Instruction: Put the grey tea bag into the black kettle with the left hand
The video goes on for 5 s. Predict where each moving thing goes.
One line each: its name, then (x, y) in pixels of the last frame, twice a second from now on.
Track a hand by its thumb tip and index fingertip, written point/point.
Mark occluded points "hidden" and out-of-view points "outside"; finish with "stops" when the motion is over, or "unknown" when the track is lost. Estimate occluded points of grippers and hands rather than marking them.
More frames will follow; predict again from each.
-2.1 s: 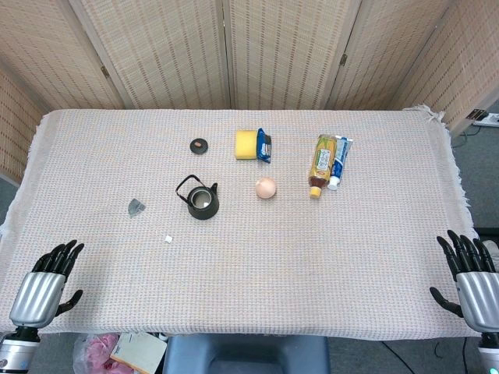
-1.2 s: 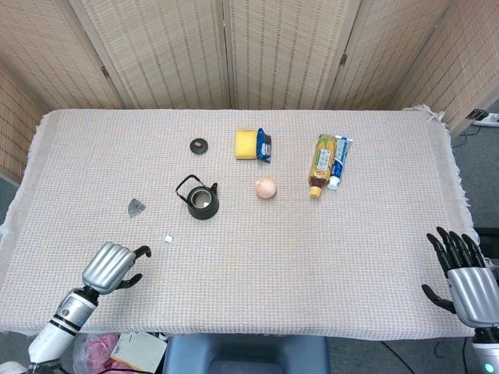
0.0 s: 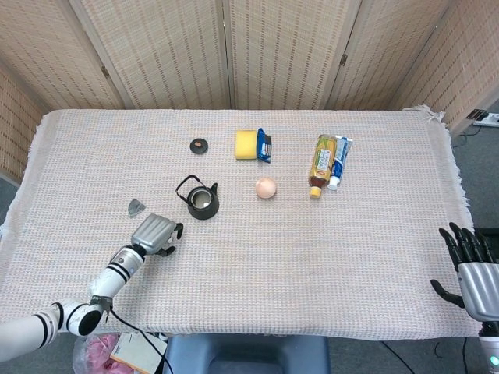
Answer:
grey tea bag: (136, 207) (136, 207) (136, 207) (136, 207) (136, 207) (136, 207) (136, 207) hidden (200, 218) hidden (203, 198)
left robot hand: (174, 248)/(179, 237) (170, 245)/(176, 234) (167, 244)/(173, 234) (166, 244)/(170, 236) (165, 243)/(167, 237) (163, 241)/(163, 236) (163, 236)/(163, 232) (170, 219)/(171, 215) (184, 192)/(186, 188) (194, 176)/(196, 172) (195, 175)/(197, 171)
right robot hand: (432, 281)/(440, 229) (432, 280)/(440, 229) (432, 280)/(439, 228) (431, 279)/(438, 228) (429, 279)/(436, 228) (429, 279)/(435, 228) (427, 279)/(434, 228) (429, 281)/(435, 228) (431, 277)/(439, 225) (437, 275)/(447, 222) (440, 274)/(453, 221)

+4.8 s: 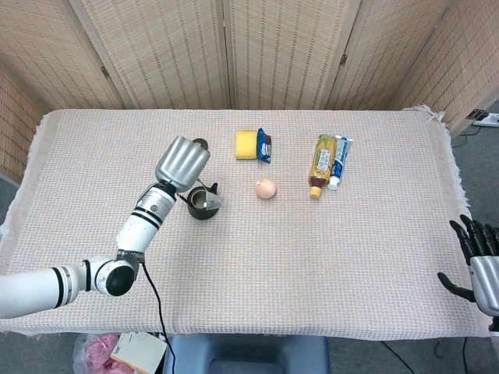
grey tea bag: (213, 201) (189, 194) (202, 199) stops
left robot hand: (196, 172)/(199, 168) (193, 178)/(195, 175) (198, 185)/(200, 181) (197, 195)/(203, 186) (185, 214)/(199, 182) (156, 251)/(175, 207) (168, 241)/(185, 210) (186, 227)/(201, 204) (193, 224)/(207, 203) (194, 223)/(207, 202) (189, 221)/(203, 200)

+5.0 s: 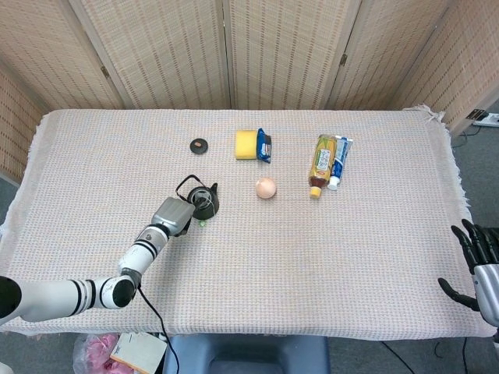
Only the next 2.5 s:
left robot hand: (189, 221)/(203, 200) (186, 221)/(199, 200) (187, 220)/(201, 199) (168, 228)/(182, 201) (77, 253)/(89, 211) (32, 292)/(38, 249)
right robot hand: (440, 280)/(452, 227) (440, 279)/(454, 227) (439, 280)/(453, 227) (440, 285)/(452, 233) (434, 291)/(441, 238) (427, 288)/(432, 235)

